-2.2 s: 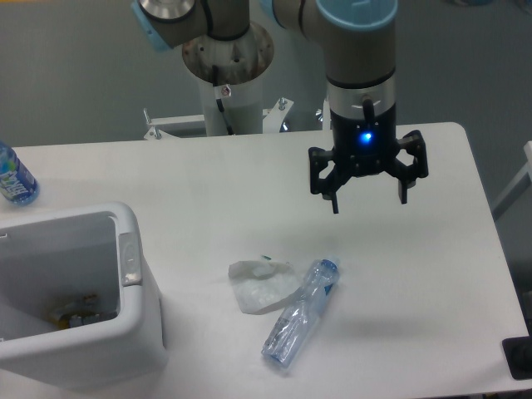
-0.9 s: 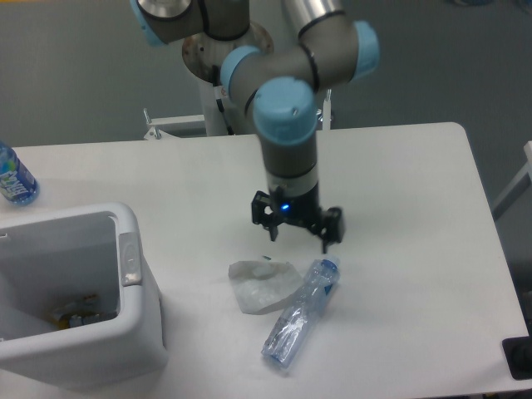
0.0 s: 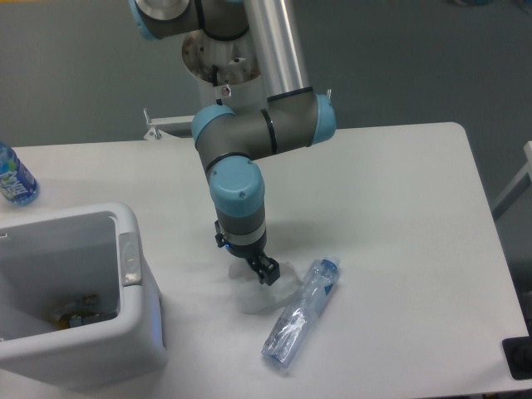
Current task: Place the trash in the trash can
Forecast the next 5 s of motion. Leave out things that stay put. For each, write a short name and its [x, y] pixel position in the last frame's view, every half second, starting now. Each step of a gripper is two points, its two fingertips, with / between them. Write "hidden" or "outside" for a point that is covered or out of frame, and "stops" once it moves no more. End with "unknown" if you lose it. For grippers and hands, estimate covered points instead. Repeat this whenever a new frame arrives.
crumpled white plastic wrapper: [263, 286] [265, 286] [245, 273] [224, 261] [204, 249] [118, 271] [87, 286] [98, 296] [109, 305] stops
gripper: [264, 279]/[235, 249] [249, 266]/[249, 266] [241, 251]/[241, 251] [227, 242]/[227, 242] [174, 232]/[174, 232] [75, 247]/[67, 244] [109, 248]/[34, 222] [223, 269]/[154, 260] [321, 321]/[260, 313] [342, 347]/[289, 333] [342, 353]/[293, 339]

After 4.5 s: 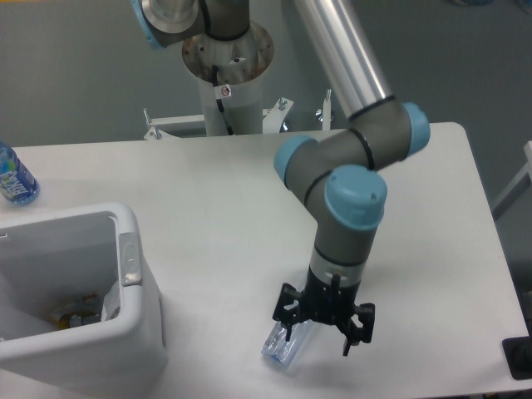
clear empty plastic bottle: [302, 313] [302, 313] [302, 313] [302, 313] [300, 313] [299, 313] [299, 313] [305, 317] [325, 331] [226, 312] [97, 286]
gripper: [342, 347]/[289, 333] [342, 353]/[293, 339] [308, 355]/[263, 339] [302, 352]/[258, 334] [301, 349]/[260, 332] [298, 349]/[266, 336] [297, 350]/[269, 338] [298, 353]/[274, 344] [338, 366]/[303, 363] [296, 333]/[251, 339] [115, 309]/[61, 308]

